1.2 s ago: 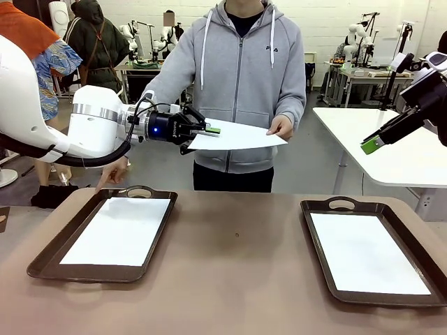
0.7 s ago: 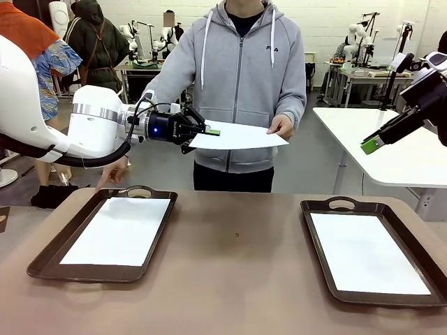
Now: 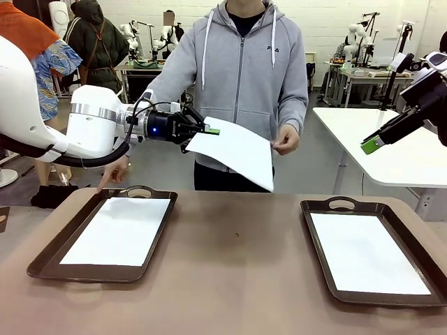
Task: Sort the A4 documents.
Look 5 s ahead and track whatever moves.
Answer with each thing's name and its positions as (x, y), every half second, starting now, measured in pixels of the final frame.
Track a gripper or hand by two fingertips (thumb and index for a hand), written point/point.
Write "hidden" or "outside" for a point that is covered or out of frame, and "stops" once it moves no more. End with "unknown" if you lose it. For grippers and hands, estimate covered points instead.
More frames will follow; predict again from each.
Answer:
white paper sheet: (235, 148) (232, 149) (230, 150) (214, 161) (191, 178) (163, 185) (148, 194) (144, 201) (142, 208) (138, 216) (128, 220)
hand on the left: (117, 181)/(96, 193) (119, 182)/(98, 194) (121, 183)/(99, 196) (122, 182)/(100, 195) (122, 181)/(101, 194) (121, 181)/(100, 193) (120, 181)/(99, 193) (119, 181)/(98, 193) (120, 179)/(101, 189) (124, 174)/(106, 182) (124, 174)/(104, 184)
hand on the right: (274, 144)/(272, 147) (274, 163)/(274, 166) (274, 181)/(276, 184) (274, 188)/(276, 192) stops
robot's left gripper: (222, 137)/(222, 137) (222, 137)/(222, 137) (222, 137)/(222, 137) (221, 140)/(221, 141) (189, 160)/(189, 161) (160, 168)/(160, 169) (145, 174)/(145, 174) (142, 186)/(142, 186) (129, 192)/(128, 192) (124, 205)/(124, 205) (112, 204)/(111, 204)

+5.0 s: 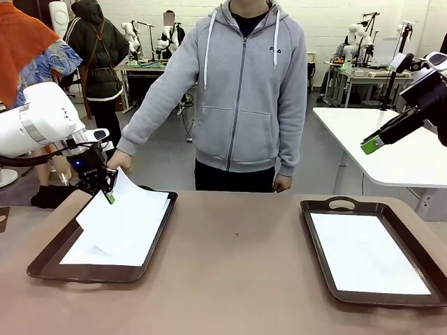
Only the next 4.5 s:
white paper sheet: (128, 220) (128, 223) (126, 226) (124, 227) (122, 228) stops
robot's left gripper: (112, 204)/(111, 204) (112, 205)/(112, 206) (112, 212)/(111, 212) (115, 211)/(106, 213) (117, 206)/(95, 211) (116, 201)/(89, 207) stops

